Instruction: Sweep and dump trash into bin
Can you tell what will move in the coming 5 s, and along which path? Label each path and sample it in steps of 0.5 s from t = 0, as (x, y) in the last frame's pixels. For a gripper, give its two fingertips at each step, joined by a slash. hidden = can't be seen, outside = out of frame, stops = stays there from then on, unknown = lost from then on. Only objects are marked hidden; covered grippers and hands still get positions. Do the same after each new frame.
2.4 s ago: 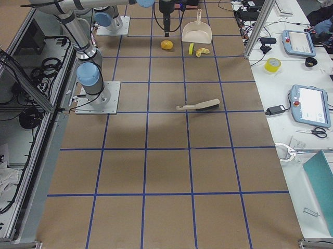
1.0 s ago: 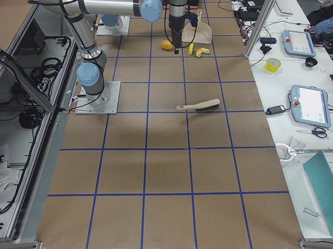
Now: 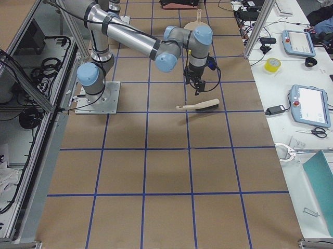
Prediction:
beige hand brush: (199, 106) (199, 106) (199, 106) (199, 106) (199, 106) (200, 103) (201, 98) (197, 86) (194, 73) (190, 60) (190, 55)
robot's left gripper: (205, 7)/(195, 8) (204, 13)/(195, 13) (202, 17)/(194, 17) (200, 18)/(196, 18) stops
robot's right gripper: (188, 86)/(196, 97) (187, 96)/(194, 107) (185, 100)/(192, 112) (185, 102)/(190, 113) (185, 104)/(189, 112) (185, 109)/(187, 112) (187, 101)/(188, 105) (185, 78)/(185, 82) (179, 62)/(179, 64) (177, 55)/(177, 57) (178, 50)/(177, 53)

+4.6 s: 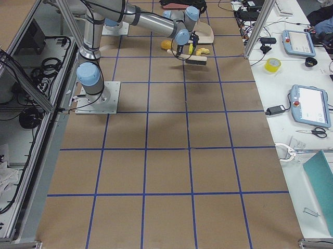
beige hand brush: (189, 58) (191, 54) (191, 49) (191, 42) (189, 35) (186, 29) (188, 30) (192, 38) (197, 48) (195, 45) (192, 42)
yellow-green sponge: (191, 49) (191, 48) (192, 44) (193, 38) (195, 32) hidden hidden hidden hidden hidden hidden
yellow croissant piece: (202, 51) (203, 51) (205, 49) (207, 47) (204, 43) (203, 43) stops
robot's right gripper: (177, 54)/(177, 57) (178, 50)/(177, 52) (178, 45)/(178, 48) (179, 37)/(178, 39) (178, 30)/(176, 32) (174, 23)/(172, 25) (176, 26)/(175, 28) (183, 39)/(183, 42) (185, 48)/(185, 50) (185, 49)/(185, 51) (183, 44)/(183, 46)

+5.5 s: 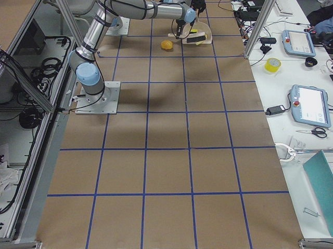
beige hand brush: (189, 38) (187, 32) (184, 29) (182, 32) (179, 36) (172, 40) (166, 43) (162, 45) (163, 44) (165, 42) (165, 37)
beige dustpan: (198, 31) (197, 30) (196, 30) (193, 28) (189, 26) (183, 27) (177, 27) (173, 27) stops
round orange-yellow lump: (166, 45) (166, 45) (166, 45) (166, 45) (166, 45) (166, 45) (166, 45) (167, 44) (168, 42) (169, 40) (170, 34)
yellow-green sponge: (194, 32) (193, 33) (192, 32) (189, 30) (186, 28) (179, 28) (173, 28) (169, 29) stops
yellow croissant piece: (201, 40) (202, 39) (201, 38) (197, 36) (194, 35) (188, 35) (181, 36) stops
robot's left gripper: (198, 17)/(194, 17) (198, 17)/(194, 17) (197, 16)/(194, 16) (196, 16)/(192, 16) (188, 12)/(185, 12) (179, 11)/(175, 11) (175, 12)/(171, 11) stops
robot's right gripper: (177, 37)/(177, 39) (174, 29)/(173, 31) (171, 25)/(170, 27) (171, 29)/(171, 31) (163, 36)/(163, 37) (154, 39)/(153, 41) (149, 41)/(148, 42) (148, 43)/(147, 45) (149, 43)/(148, 45) (154, 36)/(153, 38) (157, 30)/(156, 32)

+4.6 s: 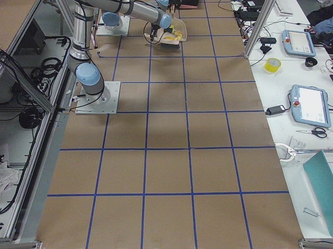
beige hand brush: (165, 42) (165, 36) (166, 31) (167, 31) (176, 35) (188, 49) (199, 63) (200, 78) (201, 91) (202, 98) (202, 102)
beige dustpan: (173, 27) (173, 27) (173, 27) (173, 27) (175, 22) (173, 11) (171, 2) hidden hidden hidden hidden
round orange-yellow lump: (170, 39) (170, 33) (170, 27) (172, 27) (178, 25) hidden hidden hidden hidden hidden hidden
yellow-green sponge: (169, 29) (168, 28) (168, 27) (168, 26) (171, 22) hidden hidden hidden hidden hidden hidden
yellow croissant piece: (178, 36) (180, 36) (181, 35) (182, 33) (183, 27) hidden hidden hidden hidden hidden hidden
robot's left gripper: (174, 13)/(170, 13) (174, 13)/(170, 13) (174, 13)/(171, 13) (175, 13)/(171, 12) (176, 9)/(172, 9) outside outside outside outside outside outside
robot's right gripper: (155, 36)/(154, 38) (156, 29)/(155, 31) (154, 28)/(153, 30) (153, 28)/(152, 30) (164, 31)/(162, 33) (178, 42)/(177, 44) (183, 60)/(183, 63) (185, 78)/(184, 81) (186, 91)/(186, 94) (186, 98)/(186, 102) (187, 101)/(187, 104)

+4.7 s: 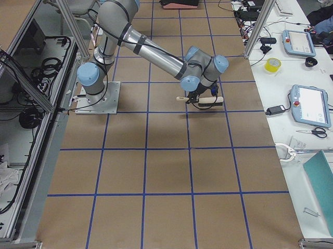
robot's left gripper: outside outside outside outside outside outside (201, 4)/(198, 4) (202, 14)/(198, 14) (200, 17)/(196, 17) (201, 15)/(192, 15) (193, 8)/(185, 9)
robot's right gripper: (187, 100)/(187, 103) (186, 101)/(187, 105) (186, 102)/(186, 105) (186, 101)/(186, 105) (189, 92)/(190, 104) (193, 70)/(195, 82) (194, 50)/(197, 60) (192, 38)/(194, 48) (191, 35)/(194, 45) (189, 31)/(191, 41) (187, 33)/(190, 43)

